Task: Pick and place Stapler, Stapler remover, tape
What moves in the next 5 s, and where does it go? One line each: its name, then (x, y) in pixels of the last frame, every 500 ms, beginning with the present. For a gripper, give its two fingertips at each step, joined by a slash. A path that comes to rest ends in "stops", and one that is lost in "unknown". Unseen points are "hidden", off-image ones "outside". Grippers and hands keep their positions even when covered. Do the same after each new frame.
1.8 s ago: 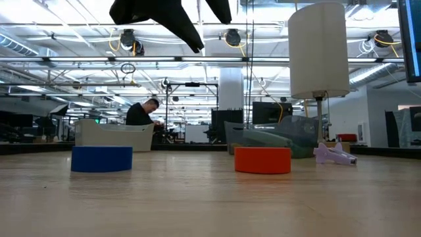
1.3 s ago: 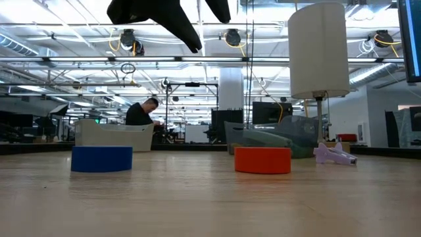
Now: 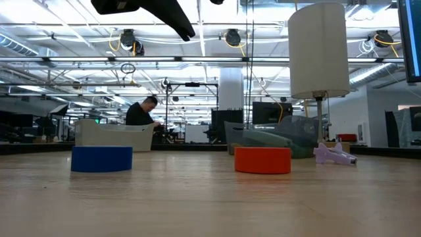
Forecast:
small teal stapler: hidden hidden hidden hidden hidden hidden (284, 5) hidden hidden (254, 1) (212, 24)
robot's left gripper: (195, 35)/(221, 6) (195, 35)/(222, 7) (195, 35)/(222, 7) (194, 35)/(221, 7) (208, 30)/outside (246, 12)/outside outside outside outside outside (234, 5)/(235, 1)
robot's right gripper: outside outside outside outside outside (328, 18)/(325, 22) outside/(261, 0) outside outside outside (243, 7)/(243, 19)

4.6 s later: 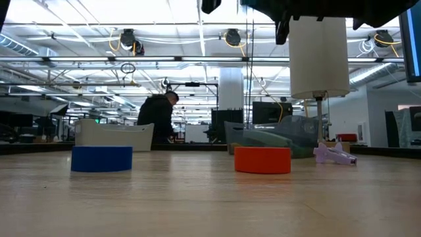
small teal stapler: (254, 1) (202, 30) (153, 77) (124, 111) (123, 120) hidden hidden hidden hidden hidden hidden
robot's left gripper: outside (213, 28)/(214, 25) (139, 80)/(140, 80) (127, 119)/(128, 119) (131, 130)/(133, 130) (133, 137)/(139, 137) (137, 120)/(148, 117) (136, 54)/(140, 43) (115, 85)/(122, 79) (96, 139)/(104, 141) (93, 152)/(101, 156)
robot's right gripper: outside (245, 13)/(244, 28) (250, 23)/(247, 41) (247, 27)/(246, 45) (246, 32)/(246, 49) (246, 32)/(246, 49) (246, 31)/(246, 48) (249, 31)/(247, 49) (253, 26)/(249, 45) stops

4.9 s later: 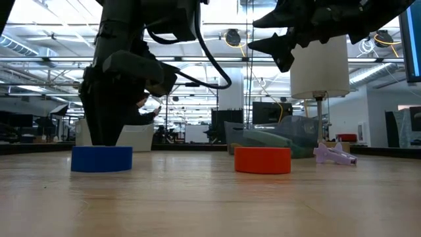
blue tape roll: (101, 159) (112, 126) (121, 101) (120, 108) (120, 115) hidden hidden hidden hidden hidden hidden
robot's left gripper: (93, 144)/(103, 147) (91, 168)/(94, 172) (119, 88)/(120, 89) (119, 66)/(121, 67) (115, 110)/(117, 111) (102, 124)/(104, 125) (102, 128)/(105, 131) (103, 127)/(107, 130) (140, 76)/(144, 75) (168, 20)/(171, 13) (182, 33)/(185, 22)
robot's right gripper: (253, 26)/(249, 45) (253, 26)/(249, 45) (252, 28)/(248, 46) (250, 31)/(247, 49) (249, 32)/(247, 49) (249, 32)/(247, 49) (249, 32)/(247, 49) (249, 32)/(247, 49) (250, 31)/(248, 49) (266, 8)/(256, 32) (284, 28)/(272, 52)

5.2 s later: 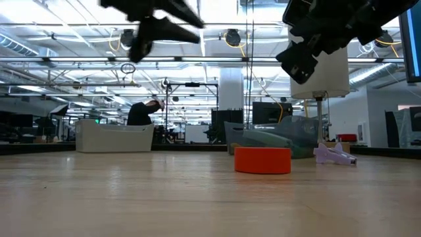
red tape roll: (262, 160) (262, 160) (262, 160) (266, 160) (269, 161) (269, 161) (253, 153) (213, 95) (129, 68) (127, 110) (129, 132)
robot's left gripper: (200, 36)/(204, 25) (239, 83)/(247, 75) (240, 127)/(250, 121) (238, 139)/(248, 134) (241, 150)/(253, 144) (240, 150)/(260, 140) (208, 180)/(230, 175) (204, 101)/(207, 100) (120, 67)/(123, 67) (125, 108)/(127, 108) (127, 130)/(128, 131)
robot's right gripper: (290, 35)/(278, 58) (313, 69)/(302, 90) (317, 74)/(304, 93) (316, 72)/(303, 92) (316, 72)/(302, 92) (316, 72)/(302, 91) (315, 73)/(301, 91) (308, 79)/(296, 95) (307, 79)/(295, 95) (303, 82)/(292, 97) (300, 83)/(291, 98)

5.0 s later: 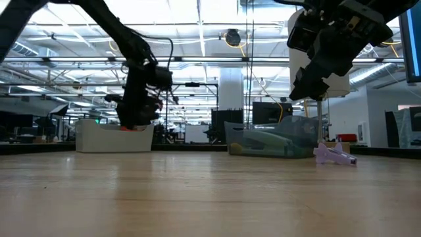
pink stapler: hidden hidden hidden hidden hidden hidden hidden hidden hidden (392, 130) (240, 5)
white plastic bin: (114, 137) (119, 137) (123, 138) stops
robot's left gripper: (127, 130)/(128, 131) (131, 136)/(134, 138) (128, 117)/(137, 121) (151, 66)/(160, 59) (171, 18)/(179, 5) (151, 44)/(161, 27) (145, 58)/(154, 43) (146, 53)/(153, 36) (147, 51)/(155, 34) (153, 37)/(159, 16) outside
robot's right gripper: (300, 83)/(291, 98) (292, 88)/(286, 100) (292, 88)/(286, 100) (325, 68)/(311, 90) outside outside outside/(390, 122) outside outside outside/(413, 195) (232, 13)/(232, 17)

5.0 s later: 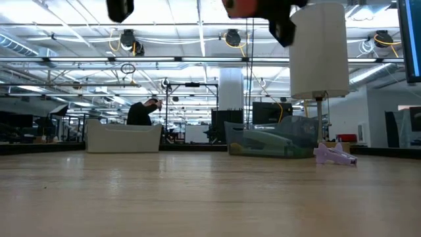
pink stapler: (240, 5) (222, 3) (211, 4) (197, 9) (164, 41) (139, 73) (126, 105) (116, 131) hidden hidden hidden
robot's left gripper: outside outside outside outside outside (128, 78)/(130, 78) (117, 124)/(119, 124) (112, 133)/(114, 133) (115, 125)/(124, 124) (166, 81)/(175, 75) (203, 31)/(212, 16)
robot's right gripper: (232, 13)/(232, 17) (212, 4)/(213, 8) (209, 1)/(209, 5) (197, 3)/(198, 7) outside/(199, 20) (200, 20)/(205, 44) (200, 30)/(206, 51) (201, 35)/(207, 54) (201, 35)/(207, 55) (252, 73)/(254, 89) (350, 118)/(350, 126)

